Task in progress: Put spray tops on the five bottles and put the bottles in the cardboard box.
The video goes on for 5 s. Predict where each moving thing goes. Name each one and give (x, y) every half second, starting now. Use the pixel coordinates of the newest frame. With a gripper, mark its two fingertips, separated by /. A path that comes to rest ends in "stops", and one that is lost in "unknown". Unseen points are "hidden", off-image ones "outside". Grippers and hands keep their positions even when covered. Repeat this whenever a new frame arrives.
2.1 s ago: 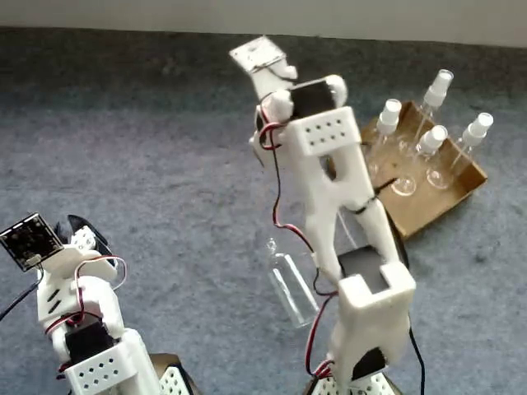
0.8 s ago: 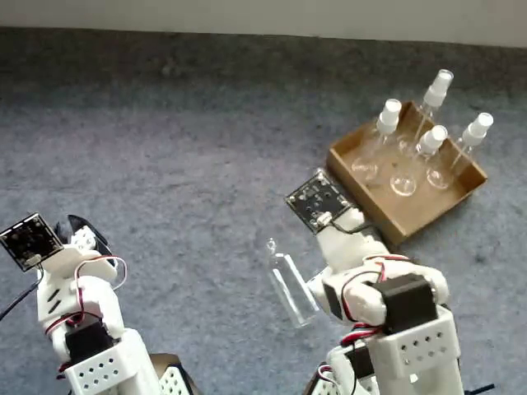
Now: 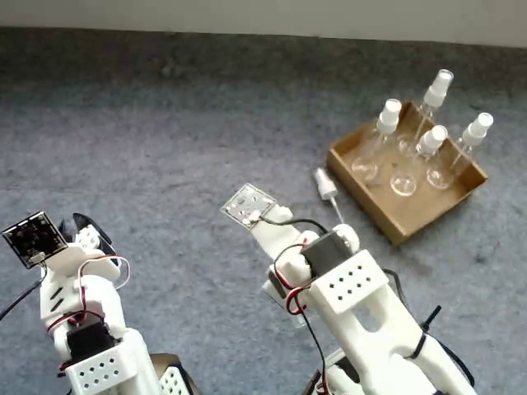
clear plastic bottle: (291, 286) (291, 286) (291, 286) hidden (346, 216) (377, 219) (401, 221) (412, 224) stops
left gripper: (63, 220)/(74, 214) (63, 220)/(74, 214) (63, 220)/(74, 214) (65, 222)/(76, 216) (111, 226)/(123, 224) (163, 227)/(174, 228) (220, 216)/(233, 220) (277, 197)/(294, 204) (302, 183)/(324, 191) (304, 186)/(331, 186) (309, 187)/(333, 179)
right gripper: (274, 288)/(302, 269) (273, 291)/(304, 275) (275, 291)/(302, 278) (283, 269)/(314, 252) (318, 232)/(355, 224) (354, 218)/(393, 220) (377, 216)/(416, 223) (389, 218)/(428, 227) stops

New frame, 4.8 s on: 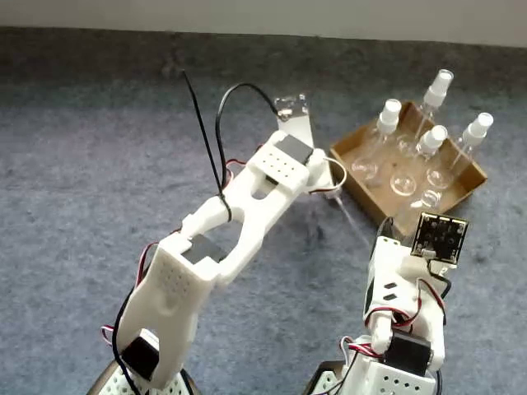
clear plastic bottle: (410, 224) (410, 224) (410, 224) (410, 224) (410, 224) (410, 224) (398, 224) (364, 224) (331, 221) (306, 217) (281, 214)
white spray top with tube: (337, 198) (337, 197) (337, 197) (336, 198) (333, 199) (323, 200) (305, 196) (281, 180) (261, 161) (247, 144) (232, 127)
left gripper: (309, 188)/(333, 183) (309, 184)/(334, 174) (310, 188)/(336, 178) (311, 189)/(337, 181) (314, 188)/(338, 184) (309, 188)/(330, 184) (294, 182)/(314, 179) (272, 165)/(293, 165) (253, 147)/(278, 150) (236, 131)/(267, 136) (219, 115)/(256, 122)
right gripper: (389, 217)/(427, 226) (389, 217)/(427, 226) (389, 217)/(427, 226) (389, 217)/(427, 226) (389, 217)/(427, 226) (388, 217)/(427, 226) (375, 221)/(415, 227) (341, 223)/(381, 223) (308, 221)/(348, 214) (283, 218)/(323, 204) (258, 215)/(297, 195)

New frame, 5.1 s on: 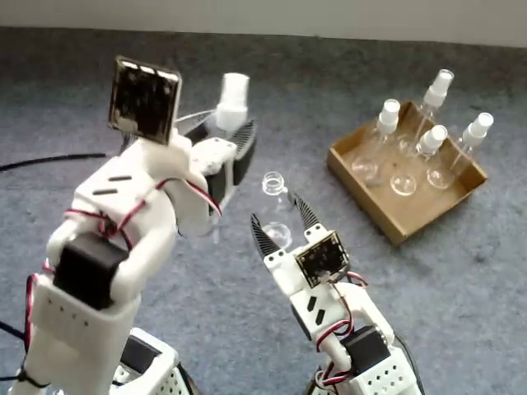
clear plastic bottle: (276, 213) (278, 220) (278, 220) (278, 220) (280, 219) (284, 220) (284, 220) (285, 219) (286, 217) (293, 210) (304, 194)
white spray top with tube: (229, 123) (265, 97) (263, 97) (266, 116) (274, 152) (281, 172) (282, 178) (285, 182) (286, 179) (294, 172) (307, 154)
left gripper: (216, 112)/(254, 119) (249, 82)/(291, 91) (247, 82)/(288, 86) (251, 102)/(287, 108) (261, 140)/(292, 148) (269, 162)/(297, 172) (268, 168)/(297, 178) (272, 175)/(302, 188) (270, 182)/(308, 202) (264, 190)/(301, 210) (275, 210)/(301, 225)
right gripper: (253, 214)/(291, 193) (254, 224)/(294, 202) (254, 224)/(294, 202) (254, 224)/(294, 202) (257, 224)/(297, 203) (262, 223)/(302, 204) (261, 224)/(302, 204) (262, 223)/(303, 203) (264, 223)/(305, 202) (270, 217)/(312, 199) (279, 200)/(324, 184)

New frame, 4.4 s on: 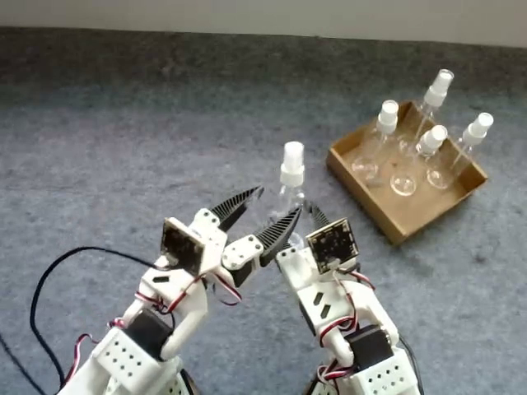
clear plastic bottle: (291, 213) (302, 197) (313, 181) (320, 171) (311, 181) (302, 191) (392, 183) (441, 180) (431, 198) (422, 196) (422, 196)
white spray top with tube: (291, 176) (305, 157) (318, 138) (328, 130) (325, 160) (322, 191) (415, 182) (464, 166) (452, 185) (443, 183) (441, 183)
left gripper: (262, 186)/(301, 207) (272, 206)/(301, 222) (283, 226)/(301, 237) (289, 239)/(299, 247) (279, 226)/(289, 234) (269, 213)/(279, 221) (267, 205)/(277, 211) stops
right gripper: (268, 221)/(310, 202) (277, 203)/(321, 187) (286, 186)/(333, 172) (290, 174)/(341, 162) (279, 184)/(331, 167) (267, 193)/(321, 173) (363, 174)/(416, 172) (420, 168)/(461, 180) (411, 187)/(449, 198) (402, 185)/(440, 196) (401, 185)/(439, 196)

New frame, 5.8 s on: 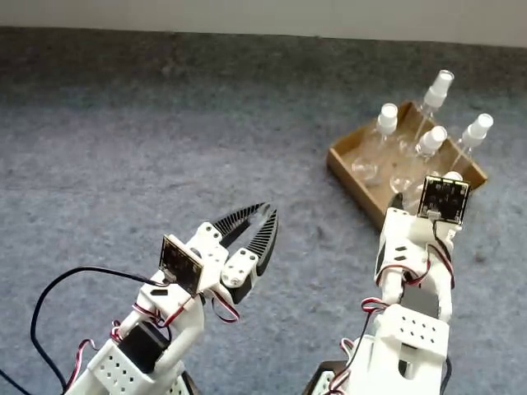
clear plastic bottle: (420, 201) (429, 188) (435, 175) (426, 181) (419, 192) (417, 196) (416, 199) (415, 202) stops
white spray top with tube: (440, 188) (451, 171) (457, 154) (446, 159) (439, 171) (437, 175) (436, 178) stops
right gripper: (399, 193)/(437, 202) (405, 183)/(445, 191) (410, 172)/(450, 181) (404, 177)/(441, 186) (397, 187)/(433, 195) (395, 190)/(431, 198) (394, 193)/(431, 201) (393, 197)/(431, 205) (392, 199)/(436, 207) (394, 196)/(441, 204) (402, 178)/(447, 186)

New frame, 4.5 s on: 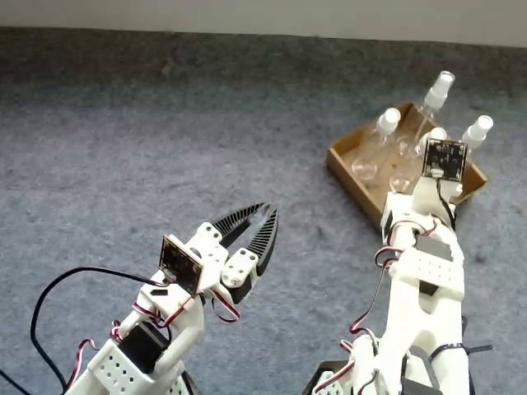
left gripper: (266, 203)/(277, 209) (266, 203)/(277, 209) (264, 203)/(274, 209) (227, 187)/(239, 191) (163, 184)/(177, 187) (142, 206)/(154, 207) (152, 229)/(164, 230) (154, 251)/(165, 252) (145, 271)/(157, 271) (141, 272)/(152, 272) (141, 272)/(152, 272)
right gripper: (394, 196)/(441, 204) (402, 178)/(447, 186) (421, 158)/(455, 165) (422, 158)/(440, 161) (416, 191)/(428, 192) (415, 213)/(427, 213) (413, 219)/(424, 219) (395, 229)/(406, 229) (375, 247)/(386, 246) (374, 253)/(385, 253) (376, 239)/(386, 239)

